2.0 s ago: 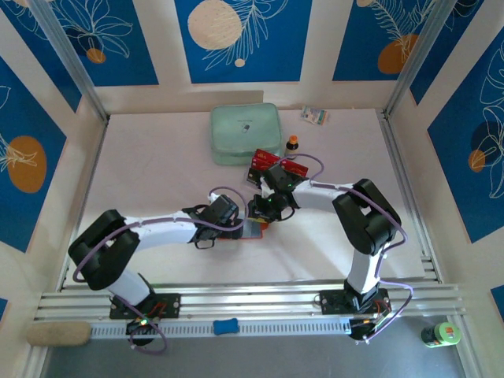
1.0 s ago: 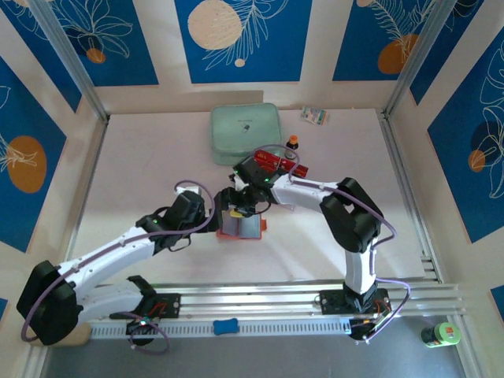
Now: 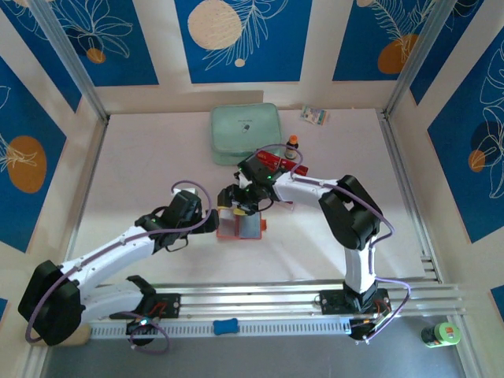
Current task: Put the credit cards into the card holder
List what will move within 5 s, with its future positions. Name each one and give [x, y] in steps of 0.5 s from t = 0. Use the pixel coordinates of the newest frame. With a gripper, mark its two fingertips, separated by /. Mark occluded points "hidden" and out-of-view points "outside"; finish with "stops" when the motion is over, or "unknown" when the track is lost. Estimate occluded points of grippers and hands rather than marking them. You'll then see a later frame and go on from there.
red credit card: hidden [283, 195] [283, 195] [283, 195] [282, 195] [281, 195] [279, 195] [269, 190] [252, 207] [246, 211] [243, 213]
robot's left gripper: [185, 220]/[212, 217] [192, 220]/[219, 218] [196, 217]/[223, 215] [196, 216]/[223, 215] [196, 216]/[223, 215] [196, 216]/[223, 215] [197, 217]/[224, 215] [199, 211]/[226, 211] [199, 215]/[226, 217] [194, 224]/[220, 226] [191, 227]/[217, 229]
robot's right gripper: [221, 206]/[235, 211] [239, 192]/[254, 196] [273, 186]/[284, 182] [282, 190]/[289, 185] [282, 192]/[287, 188] [282, 191]/[283, 191] [280, 191]/[280, 191] [270, 181]/[271, 181] [259, 204]/[260, 204] [254, 208]/[255, 208] [249, 211]/[249, 211]

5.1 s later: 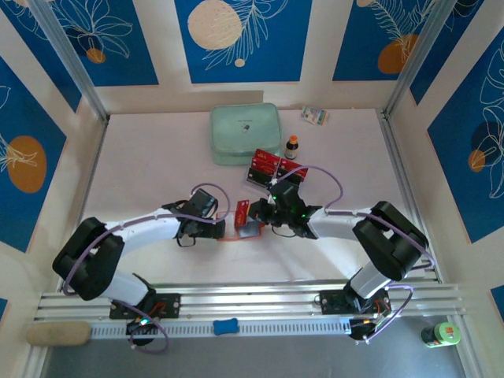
red credit card: [242, 213] [241, 216] [241, 218] [241, 221] [239, 223] [235, 225] [230, 226] stops
robot's right gripper: [249, 211]/[250, 211] [250, 213]/[250, 213] [249, 216]/[250, 216] [249, 220]/[250, 220] [248, 222]/[249, 223] [245, 223]/[245, 223] [236, 225]/[239, 226] [239, 220]/[242, 220] [236, 221]/[236, 221] [236, 225]/[236, 225] [231, 225]/[232, 225]

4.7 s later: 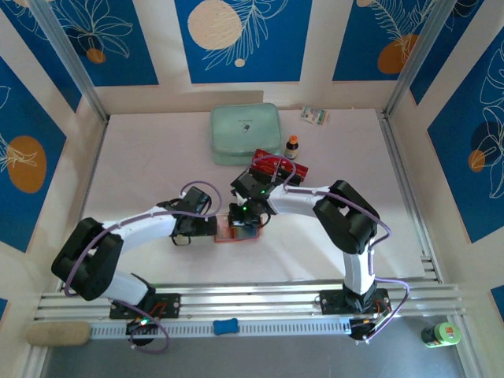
robot's left gripper: [182, 229]/[209, 228] [182, 229]/[209, 227] [180, 220]/[208, 217] [197, 215]/[225, 213] [209, 222]/[236, 222] [210, 223]/[237, 223] [207, 226]/[233, 227] [208, 228]/[230, 229] [208, 228]/[229, 229] [207, 227]/[230, 228] [197, 218]/[223, 218]
robot's right gripper: [232, 225]/[233, 225] [232, 224]/[233, 224] [246, 208]/[247, 208] [254, 211]/[254, 211] [251, 213]/[251, 213] [247, 218]/[248, 218] [246, 219]/[246, 219] [246, 218]/[249, 219] [244, 218]/[247, 219] [240, 219]/[245, 220] [226, 212]/[238, 215]

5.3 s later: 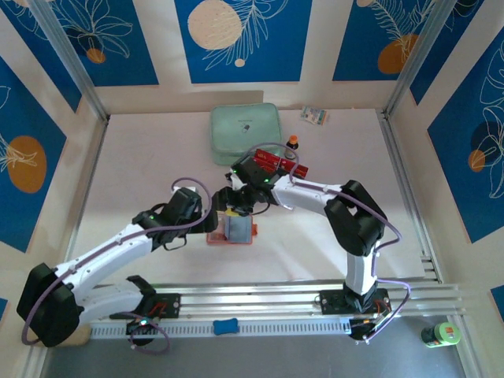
black credit card: hidden hidden hidden hidden [287, 187] [287, 187] [286, 187] [284, 187] [276, 187] [268, 186] [243, 214]
robot's left gripper: [185, 219]/[211, 218] [178, 221]/[204, 218] [180, 227]/[207, 224] [185, 230]/[211, 227] stops
robot's right gripper: [213, 210]/[227, 213] [207, 216]/[221, 219] [208, 217]/[222, 220] [207, 214]/[221, 217] [235, 187]/[249, 189] [274, 179]/[286, 175] [284, 182]/[293, 177] [285, 184]/[288, 181] [281, 183]/[282, 182] [271, 177]/[271, 177] [247, 210]/[247, 210]

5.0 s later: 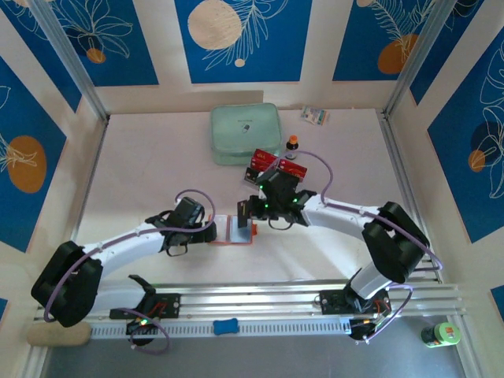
black credit card: [243, 214] [232, 219] [232, 220] [233, 222] [231, 224] [231, 227] [230, 229] [225, 231] stops
robot's left gripper: [184, 233]/[209, 231] [182, 235]/[208, 233] [182, 235]/[208, 233] [182, 235]/[208, 233] [181, 236]/[207, 233] [181, 236]/[207, 234] [181, 236]/[207, 233] [181, 236]/[207, 234] [181, 236]/[207, 233] [169, 237]/[197, 233] [166, 239]/[194, 234]
robot's right gripper: [247, 210]/[248, 210] [238, 215]/[238, 215] [240, 215]/[240, 215] [240, 218]/[240, 219] [238, 219]/[238, 220] [238, 224]/[239, 224] [237, 225]/[238, 226] [234, 229]/[234, 229] stops

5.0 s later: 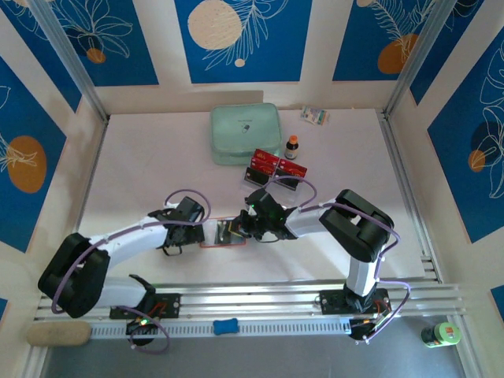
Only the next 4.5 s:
robot's left gripper: [166, 239]/[194, 234] [168, 239]/[196, 235] [169, 239]/[196, 235] [169, 239]/[197, 235] [170, 238]/[198, 235] [171, 238]/[198, 235] [171, 238]/[198, 235] [171, 238]/[198, 235] [171, 238]/[198, 235] [181, 231]/[208, 228]

